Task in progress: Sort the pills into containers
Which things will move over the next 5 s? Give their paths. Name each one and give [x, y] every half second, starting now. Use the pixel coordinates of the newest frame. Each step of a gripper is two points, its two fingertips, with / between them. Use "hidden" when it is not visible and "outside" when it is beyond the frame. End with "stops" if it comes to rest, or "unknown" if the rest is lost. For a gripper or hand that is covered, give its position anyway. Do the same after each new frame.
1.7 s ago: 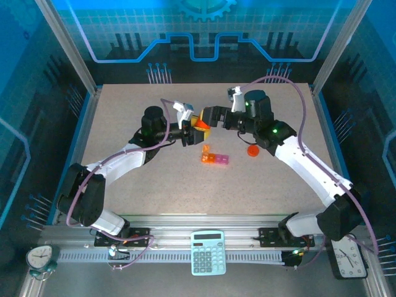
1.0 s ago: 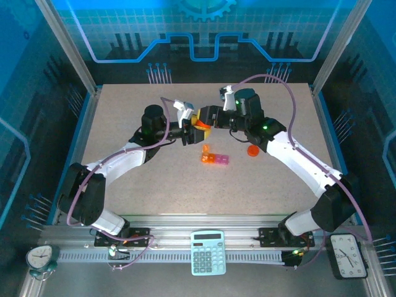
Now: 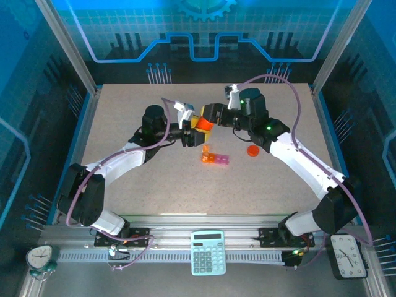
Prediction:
robot's right gripper: [203, 111]/[211, 112] [202, 112]/[210, 115] [202, 112]/[209, 115] [202, 111]/[210, 115] [208, 105]/[220, 111] [248, 107]/[261, 115] [244, 140]/[261, 143] [246, 148]/[260, 149] [247, 151]/[260, 152] [246, 151]/[258, 151] [247, 149]/[257, 149]

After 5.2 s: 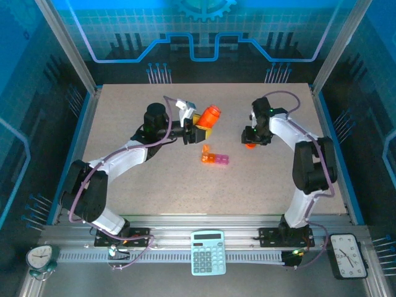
orange pill bottle: [209, 118] [210, 122] [212, 122] [214, 121] [216, 120] [217, 121] [218, 124] [218, 125] [218, 126] [219, 124] [220, 121]
orange bottle cap: [251, 143] [242, 121] [239, 110] [235, 110] [231, 113] [229, 116] [228, 119] [228, 120] [228, 122] [228, 120] [230, 116]
robot's left gripper: [207, 123]/[211, 131] [208, 127]/[212, 134] [210, 126]/[213, 135] [212, 123]/[215, 132] [213, 122]/[216, 131] [214, 123]/[217, 132] [215, 125]/[217, 135] [214, 128]/[216, 137] [212, 129]/[215, 138] [213, 126]/[216, 135] [220, 123]/[222, 133]
robot's right gripper: [245, 142]/[255, 143] [237, 119]/[245, 121] [235, 105]/[240, 108] [232, 108]/[236, 110] [229, 111]/[233, 114] [225, 113]/[229, 115] [226, 118]/[229, 119] [224, 120]/[228, 123] [222, 120]/[225, 125] [222, 115]/[225, 122] [224, 96]/[227, 107]

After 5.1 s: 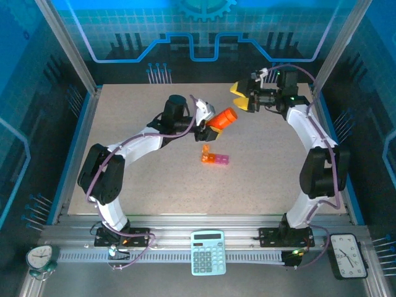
orange pill bottle: [221, 120] [214, 109] [214, 106] stops
orange bottle cap: [230, 115] [221, 102] [220, 98] [221, 98] [220, 98] [220, 99] [219, 99] [218, 99] stops
robot's left gripper: [219, 122]/[221, 132] [212, 112]/[215, 120] [214, 110]/[216, 118] [215, 113]/[216, 120] [215, 113]/[215, 120] [215, 113]/[215, 120] [215, 113]/[215, 120] [213, 114]/[214, 120] [212, 115]/[216, 122] [213, 110]/[216, 117] [214, 113]/[216, 120]
robot's right gripper: [231, 91]/[233, 101] [244, 91]/[249, 99] [234, 91]/[242, 92] [220, 96]/[228, 96] [220, 98]/[226, 97] [220, 97]/[225, 97] [218, 98]/[223, 98] [217, 100]/[222, 100] [215, 101]/[222, 103] [218, 100]/[230, 104] [225, 93]/[233, 95]

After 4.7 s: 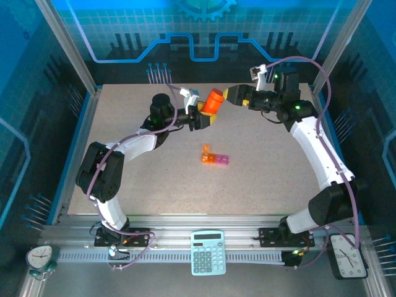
robot's right gripper: [224, 94]/[235, 98] [220, 93]/[228, 94] [216, 97]/[221, 97] [215, 98]/[220, 99] [216, 100]/[223, 102] [221, 95]/[232, 99] [223, 95]/[230, 96] [219, 98]/[224, 98] [218, 99]/[221, 99] [213, 99]/[219, 99] [213, 100]/[222, 102]

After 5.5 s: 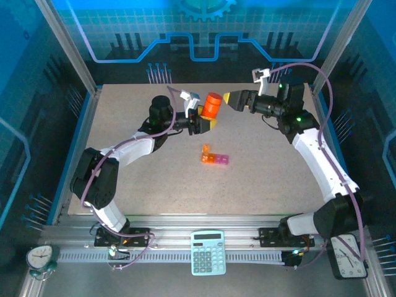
orange pill bottle: [211, 108] [213, 108] [212, 108] [211, 109] [211, 110] [214, 110] [216, 110] stops
orange bottle cap: [214, 99] [217, 99] [216, 99] [215, 101] [215, 102] [217, 101] [220, 101] [221, 102] stops
robot's left gripper: [213, 114]/[215, 121] [216, 115]/[216, 122] [216, 116]/[216, 123] [213, 116]/[215, 123] [213, 117]/[217, 124] [217, 115]/[220, 123] [219, 117]/[220, 124] [220, 119]/[221, 126] [220, 120]/[220, 126] [218, 121]/[222, 128] [216, 118]/[222, 126]
robot's right gripper: [225, 96]/[235, 96] [216, 97]/[222, 95] [215, 97]/[218, 96] [210, 99]/[217, 98] [212, 99]/[219, 100] [221, 97]/[233, 100] [228, 100]/[236, 98] [219, 100]/[225, 98] [217, 102]/[221, 100] [215, 105]/[222, 105] [217, 101]/[226, 104]

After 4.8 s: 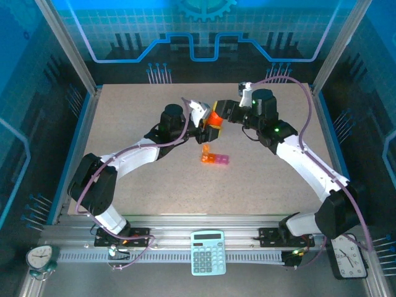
robot's left gripper: [216, 121]/[222, 129] [214, 114]/[218, 121] [219, 117]/[219, 125] [220, 120]/[220, 127] [218, 120]/[221, 127] [217, 120]/[222, 128] [219, 116]/[221, 124] [220, 121]/[221, 128] [219, 120]/[222, 127] [215, 122]/[222, 130] [217, 116]/[221, 123]
robot's right gripper: [215, 105]/[223, 106] [227, 95]/[237, 98] [223, 95]/[230, 94] [216, 102]/[221, 100] [216, 103]/[222, 103] [216, 102]/[226, 105] [223, 98]/[232, 98] [218, 101]/[223, 100] [217, 101]/[222, 101] [218, 105]/[224, 107] [229, 96]/[236, 99]

